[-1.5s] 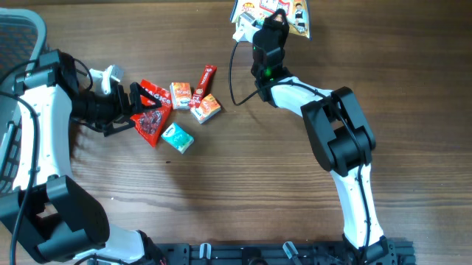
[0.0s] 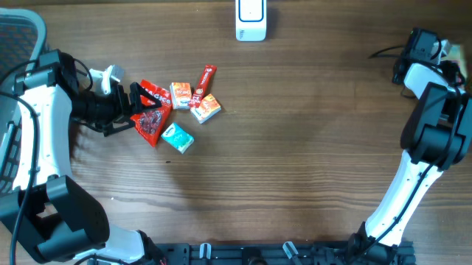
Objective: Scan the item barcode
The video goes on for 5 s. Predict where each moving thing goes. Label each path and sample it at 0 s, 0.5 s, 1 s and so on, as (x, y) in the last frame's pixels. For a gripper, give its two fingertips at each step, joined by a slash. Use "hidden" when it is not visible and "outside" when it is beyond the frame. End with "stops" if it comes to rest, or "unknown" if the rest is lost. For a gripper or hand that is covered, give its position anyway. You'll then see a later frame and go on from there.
orange tissue pack: (206, 108) (206, 108) (206, 108) (206, 108) (206, 108) (206, 108) (206, 109) (213, 108) (234, 93) (259, 74) (260, 74)
robot's right gripper: (444, 84)/(469, 80) (416, 71)/(454, 69) (375, 14)/(409, 21) (241, 70)/(266, 76) (204, 104)/(227, 112) (198, 112)/(219, 121) (200, 109)/(213, 116) (213, 111)/(214, 112) (251, 90)/(252, 91) (262, 78)/(262, 78) (263, 81)/(263, 82)

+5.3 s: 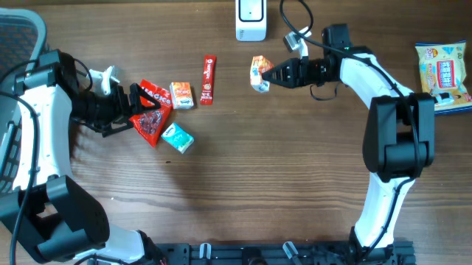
orange tissue pack: (260, 74) (258, 62) (257, 49) (257, 49) (257, 48) (259, 27) hidden hidden (260, 11) (262, 9) (350, 8)
robot's right gripper: (263, 76)/(263, 76) (259, 63)/(259, 62) (259, 52)/(258, 51) (259, 52)/(258, 51) (259, 50)/(259, 50) (263, 37)/(264, 38) (311, 52)/(314, 52) outside (259, 10)/(259, 8) (263, 11)/(263, 9) outside

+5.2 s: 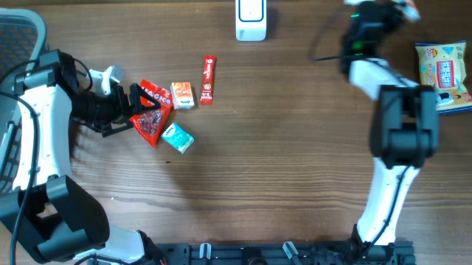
orange tissue pack: (408, 9) hidden hidden hidden (417, 80) stops
teal tissue pack: (178, 138) (178, 138) (178, 138) (178, 138) (178, 138) (178, 138) (178, 138) (178, 137) (178, 137) (247, 112) hidden
robot's right gripper: (403, 5)/(404, 4) (462, 66)/(465, 66) (454, 78)/outside (448, 84)/outside (351, 26)/(379, 34) (217, 84)/(243, 86) (179, 129)/(200, 124) (176, 139)/(194, 134) (187, 136)/(188, 136) (251, 112)/(256, 113) (233, 109)/(256, 101)

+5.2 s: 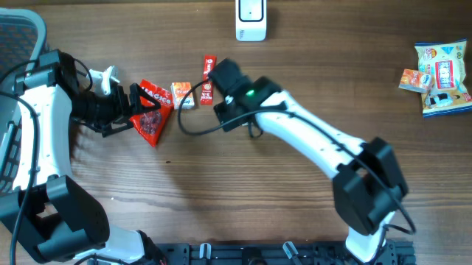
teal tissue pack: hidden hidden hidden (235, 124) (246, 122) (256, 119) (265, 119) (270, 123) (270, 123) (270, 123) (269, 115)
robot's right gripper: (226, 117)/(247, 106) (235, 126)/(252, 115) (242, 119)/(252, 113) (247, 119)/(248, 118) (244, 98)/(245, 98) (256, 118)/(256, 118) (271, 124)/(272, 125) (305, 124)/(314, 133) (277, 118)/(304, 126) (272, 120)/(287, 124) (272, 127)/(273, 128)

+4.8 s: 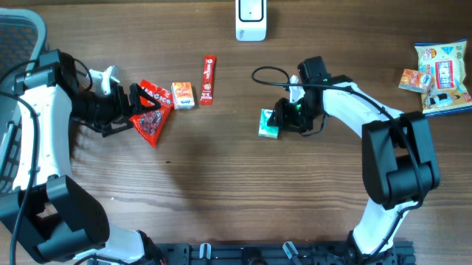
teal tissue pack: (270, 123) (268, 103) (266, 83) (264, 63) (265, 61) (273, 56) (273, 55) (274, 50) (274, 45) (279, 50) (290, 80)
robot's right gripper: (269, 126)/(279, 128) (269, 118)/(270, 118) (270, 88)/(270, 88) (268, 68)/(268, 68) (270, 69)/(269, 69) (277, 63)/(277, 64) (277, 63)/(277, 63) (277, 63)/(277, 63) (277, 52)/(277, 52) (279, 60)/(279, 61) (307, 50)/(308, 50)

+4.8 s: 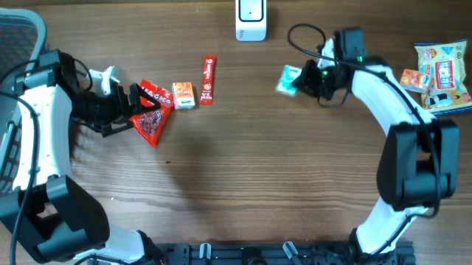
orange tissue pack: (415, 81) (415, 81) (415, 81) (415, 81) (415, 81) (415, 81) (415, 81) (415, 81) (402, 80) (394, 79) (388, 78)
teal tissue pack: (290, 80) hidden hidden (248, 12) (254, 6) hidden hidden hidden hidden (417, 80) (417, 80)
robot's right gripper: (297, 81)/(298, 82) (299, 6)/(301, 6) outside (251, 16)/(251, 15) (258, 9)/(258, 8) (268, 1)/(268, 0) outside (406, 22)/(407, 22) (440, 76)/(459, 74) (406, 73)/(444, 73) (382, 25)/(419, 33)

